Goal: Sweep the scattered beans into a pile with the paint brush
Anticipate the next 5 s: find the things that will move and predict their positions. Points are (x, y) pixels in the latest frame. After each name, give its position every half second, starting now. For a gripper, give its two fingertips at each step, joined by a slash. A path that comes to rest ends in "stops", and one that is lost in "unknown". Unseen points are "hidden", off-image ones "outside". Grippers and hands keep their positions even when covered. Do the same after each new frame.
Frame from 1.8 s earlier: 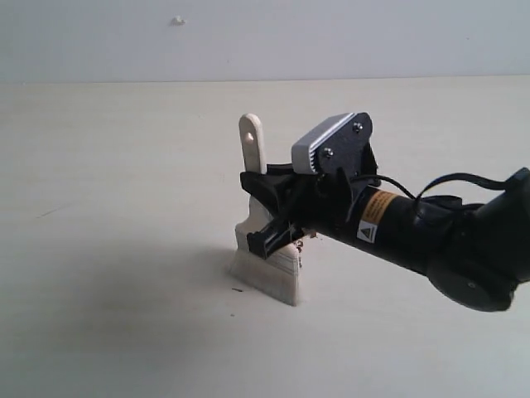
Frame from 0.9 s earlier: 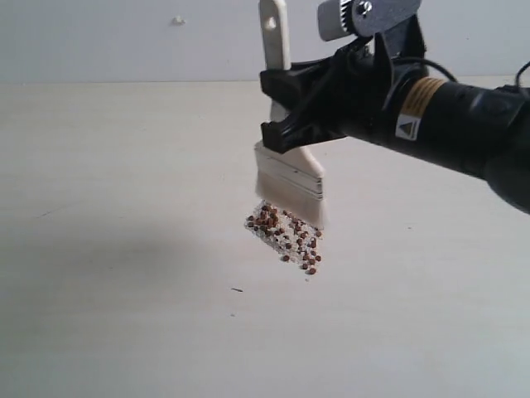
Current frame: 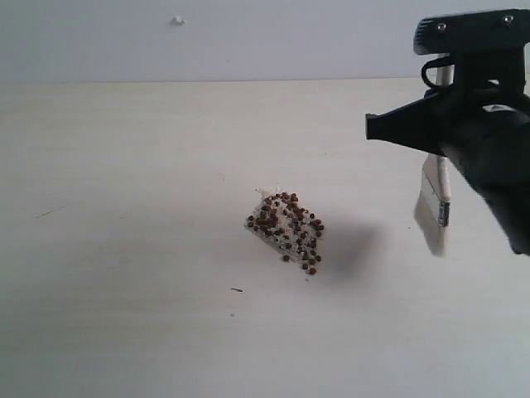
wide paint brush with pale wooden handle: (436, 166) (391, 195) (338, 214) (338, 194) (339, 175) (338, 161) (329, 172) (303, 181) (330, 126) (310, 127) (286, 134)
robot's right gripper: (431, 103)/(443, 102) (404, 158)/(416, 157) (341, 172)/(351, 172) (292, 156)/(302, 155) (286, 132)/(296, 131) (361, 117)/(372, 115) (324, 124)/(333, 120) (279, 140)/(288, 137) (315, 88)/(325, 85) (302, 48)/(311, 42) (251, 112)/(254, 104)

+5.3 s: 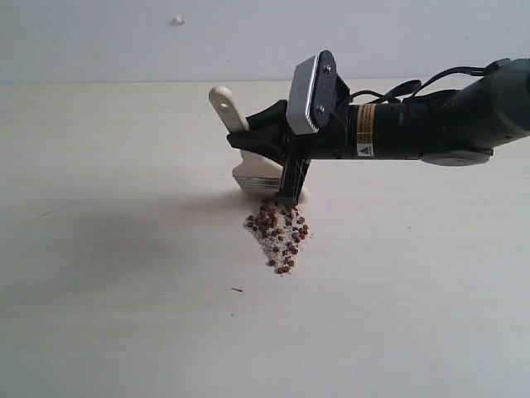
wide paint brush with pale wooden handle: (258, 154) (263, 121) (281, 138) (270, 147) (303, 106) (407, 70) (469, 121) (486, 180) (437, 212) (403, 227) (380, 233)
robot's right gripper: (230, 137)/(232, 129) (232, 105)/(234, 95) (248, 122)/(251, 114) (237, 143)/(240, 136) (269, 61)/(275, 54) outside (474, 43)/(485, 44) (472, 112)/(482, 111) (377, 154)/(385, 154) (375, 178)/(381, 180) (351, 179)/(355, 182)

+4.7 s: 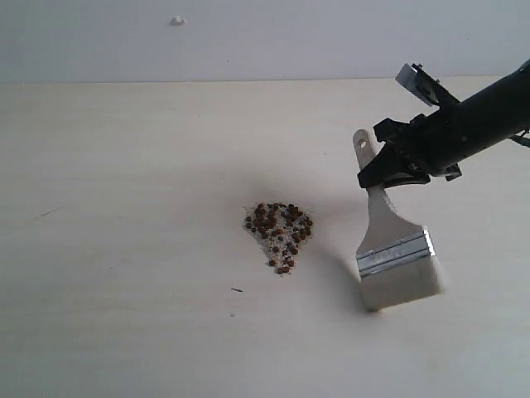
wide paint brush with pale wooden handle: (393, 235) (372, 231) (378, 245) (380, 254) (379, 260) (377, 264) stops
robot's right gripper: (361, 182)/(366, 184) (347, 177)/(351, 181) (350, 192)/(354, 196) (350, 207)/(354, 211) (347, 198)/(360, 210) (373, 157)/(395, 165) (506, 114)/(507, 115) outside outside outside outside

